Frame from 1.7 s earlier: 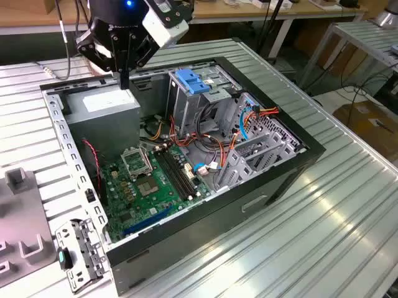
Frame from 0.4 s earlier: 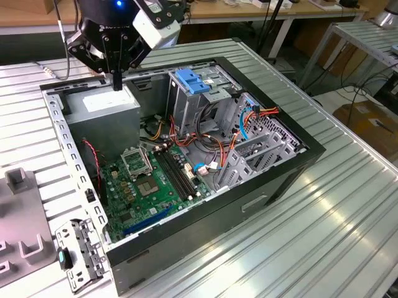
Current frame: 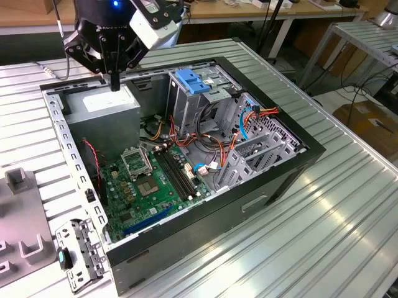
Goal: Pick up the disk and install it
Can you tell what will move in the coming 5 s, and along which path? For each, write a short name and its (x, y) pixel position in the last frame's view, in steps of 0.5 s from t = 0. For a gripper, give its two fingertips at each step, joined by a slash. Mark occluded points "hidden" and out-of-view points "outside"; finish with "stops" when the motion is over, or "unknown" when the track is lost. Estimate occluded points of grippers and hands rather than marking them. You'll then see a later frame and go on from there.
gripper: (117, 90)/(117, 90) (114, 91)/(114, 91) (112, 92)/(111, 92) (109, 92)/(109, 92) (107, 93)/(107, 93) (104, 93)/(103, 94) (102, 94)/(102, 94) (102, 94)/(102, 94) (102, 94)/(102, 94) (101, 94)/(101, 94) (92, 96)/(91, 96)

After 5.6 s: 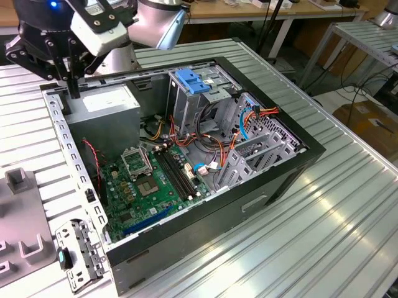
gripper: (78, 98)/(77, 98) (68, 100)/(67, 100) (60, 102)/(59, 102) (53, 103)/(53, 103) (50, 104)/(50, 104) (49, 104)/(48, 104) (49, 104)/(48, 104) (47, 104)/(47, 104) (42, 105)/(41, 105) (31, 108)/(31, 108) (24, 109)/(23, 109)

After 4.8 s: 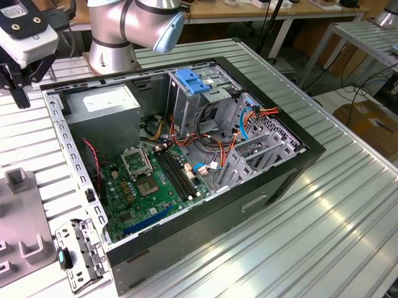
gripper: (27, 108)/(27, 109) (20, 110)/(20, 110) (12, 112)/(11, 112) (7, 113)/(7, 113) (3, 114)/(3, 114) outside outside outside outside outside outside

